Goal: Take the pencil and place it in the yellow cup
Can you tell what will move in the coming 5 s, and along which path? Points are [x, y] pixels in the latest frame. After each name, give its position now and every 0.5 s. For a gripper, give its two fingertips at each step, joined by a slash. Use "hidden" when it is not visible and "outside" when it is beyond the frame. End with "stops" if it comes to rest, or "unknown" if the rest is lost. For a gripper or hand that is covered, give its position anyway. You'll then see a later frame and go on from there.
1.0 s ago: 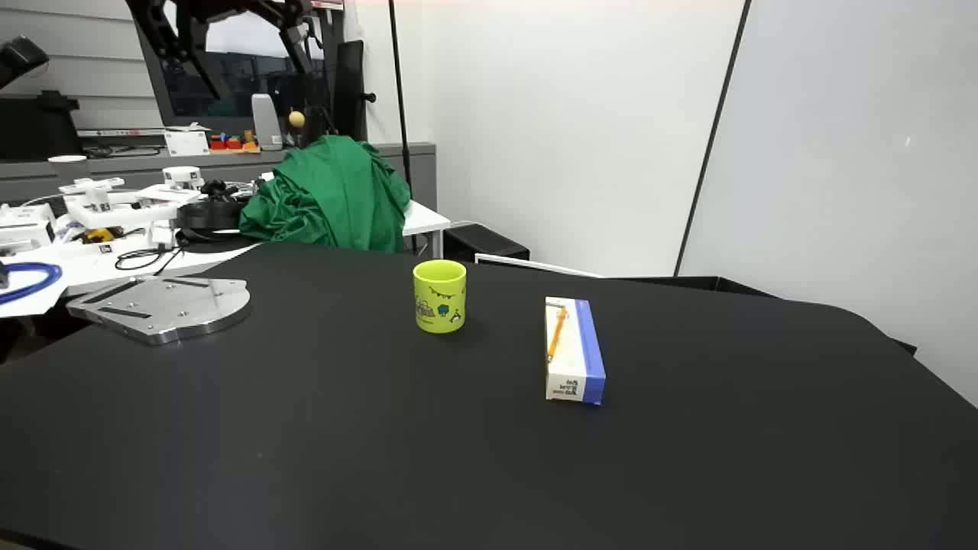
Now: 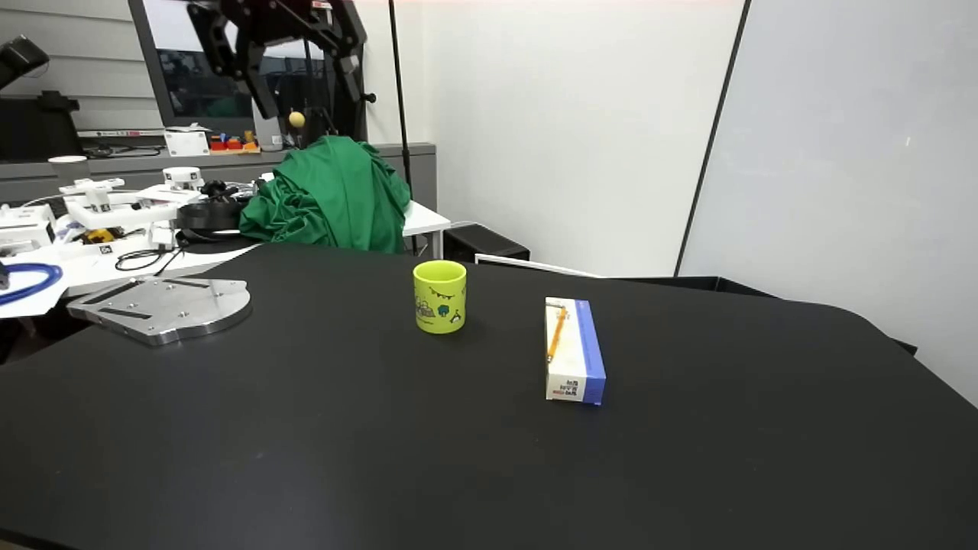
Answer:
gripper: [354, 99]/[279, 114] [463, 167]/[390, 171] [533, 227]/[464, 227] [584, 265]/[522, 254] [601, 281]/[541, 269] [602, 281]/[543, 268] [601, 293]/[545, 278] [601, 311]/[547, 295] [594, 322]/[543, 307] [577, 321]/[550, 313] [565, 315]/[560, 313]

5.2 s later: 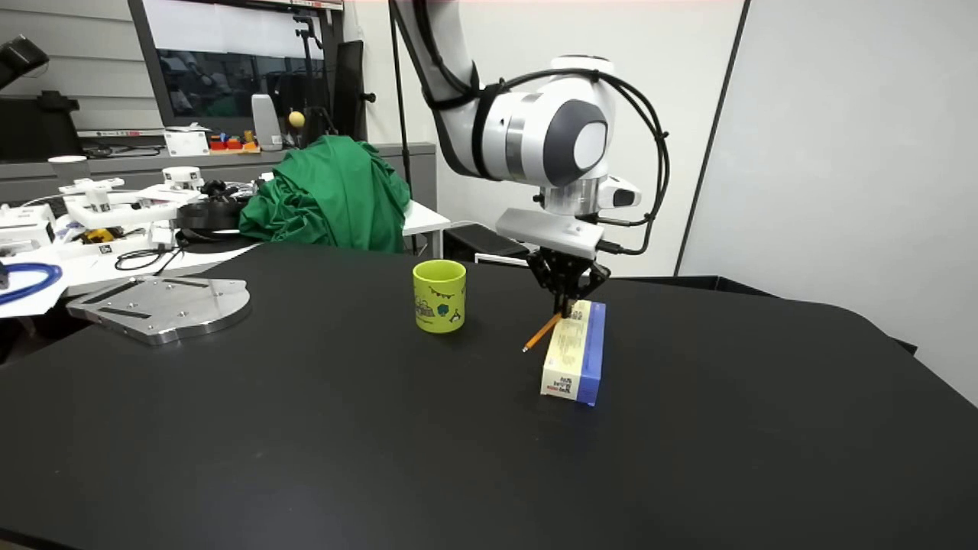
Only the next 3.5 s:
orange pencil: [544, 330] [519, 310] [467, 275] [430, 250] [415, 244] [418, 258] [421, 272] [423, 281]
gripper: [565, 315]/[560, 313] [552, 299]/[548, 297] [497, 287]/[494, 284] [461, 260]/[459, 257] [434, 267]/[433, 263] [424, 273]/[424, 265] [429, 266]/[427, 241] [430, 262]/[423, 231]

